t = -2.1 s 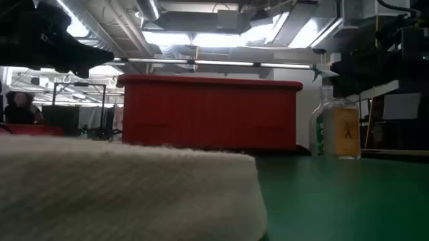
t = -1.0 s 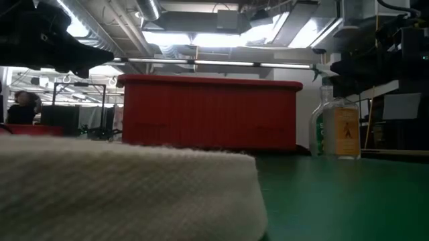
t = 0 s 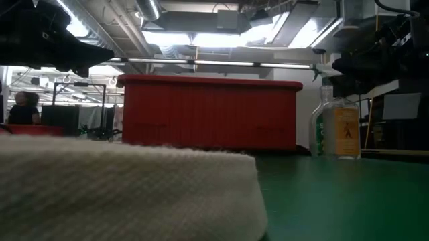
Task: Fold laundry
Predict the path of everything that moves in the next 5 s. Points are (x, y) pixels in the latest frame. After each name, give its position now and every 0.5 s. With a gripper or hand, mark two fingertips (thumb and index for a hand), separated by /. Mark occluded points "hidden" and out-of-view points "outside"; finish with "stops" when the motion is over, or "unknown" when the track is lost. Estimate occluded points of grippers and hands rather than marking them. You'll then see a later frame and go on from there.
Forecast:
robot's left gripper: (114, 54)/(114, 54) (118, 61)/(118, 61) (118, 59)/(118, 56) (116, 38)/(116, 31) (126, 31)/(131, 26) (148, 28)/(155, 25) (182, 50)/(187, 47) (210, 69)/(215, 65) (218, 92)/(223, 89) (216, 104)/(221, 101) (218, 116)/(223, 113)

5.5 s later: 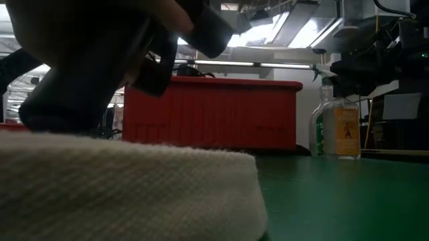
light blue jeans: hidden hidden (227, 92) (234, 67) (242, 50) (254, 49) (268, 52) (281, 56) (290, 60) (297, 60) (303, 60)
human hand: (190, 28)/(151, 62) (182, 13)/(158, 42) outside outside outside outside outside outside outside outside outside
robot's left gripper: (222, 113)/(226, 111) (224, 107)/(225, 107) (225, 65)/(225, 65) (239, 25)/(239, 25) outside outside outside outside outside outside outside
robot's right gripper: (335, 63)/(334, 65) (335, 63)/(334, 66) (334, 60)/(333, 63) (336, 39)/(335, 42) (337, 34)/(336, 37) (345, 15)/(344, 20) outside/(345, 13) (341, 4)/(332, 23) (335, 11)/(330, 19) outside outside

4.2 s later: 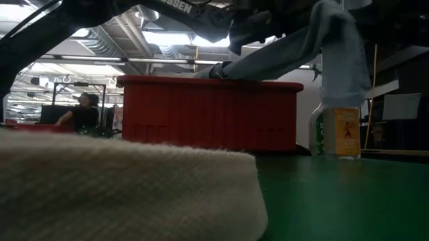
light blue jeans: (294, 60) (300, 60) (306, 60) (312, 63) (316, 69) (318, 75) stops
robot's left gripper: outside outside outside outside outside outside (230, 41)/(230, 41) (227, 53)/(229, 51) (223, 67)/(227, 63) (219, 74)/(223, 74) (223, 72)/(223, 72)
robot's right gripper: (335, 7)/(334, 9) outside outside (347, 0)/(346, 1) (344, 27)/(344, 28) (344, 31)/(344, 32) stops

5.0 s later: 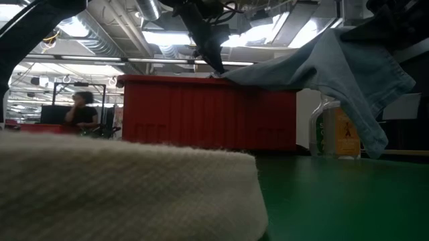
light blue jeans: (318, 76) (295, 70) (252, 70) (210, 70) (201, 74) (187, 79) (174, 87) (166, 87) (163, 87) (156, 82) (149, 78)
robot's left gripper: (223, 72)/(223, 72) (223, 46)/(223, 46) outside outside outside outside outside outside stops
robot's right gripper: (343, 32)/(343, 33) (315, 26)/(315, 27) (270, 19)/(270, 19) (235, 57)/(235, 57) (246, 90)/(246, 90) (232, 70)/(235, 70) (220, 17)/(225, 23) (192, 9)/(197, 12) (162, 22)/(168, 22) (170, 53)/(171, 53) (191, 100)/(191, 99)

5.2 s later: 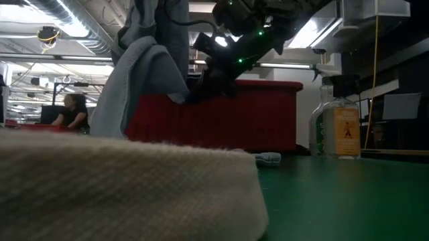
light blue jeans: (147, 78) (147, 78) (147, 78) (147, 78) (148, 78) (151, 78) (174, 80) (197, 82) (200, 82) stops
robot's left gripper: outside outside outside outside outside outside outside outside (133, 54)/(133, 52) (136, 87)/(136, 85) (156, 95)/(158, 93)
robot's right gripper: (187, 95)/(187, 94) (195, 86)/(198, 79) (189, 35)/(195, 30) outside outside outside outside outside/(254, 0) outside stops

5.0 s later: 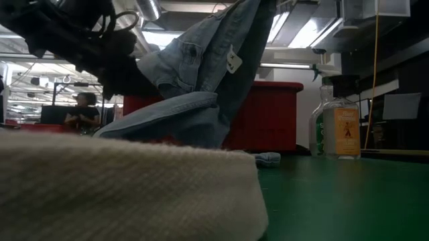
light blue jeans: (202, 83) (204, 83) (205, 83) (206, 83) (197, 75) (177, 69) (172, 67) (191, 69) (220, 72) (245, 78) (261, 87)
robot's left gripper: (156, 95)/(158, 93) (159, 111)/(167, 104) (174, 103)/(181, 98) (180, 93)/(183, 89) (175, 37)/(175, 37) outside outside outside outside outside outside
robot's right gripper: outside outside outside outside outside outside outside outside (301, 12)/(300, 13) (339, 25)/(337, 27) (364, 64)/(362, 65)

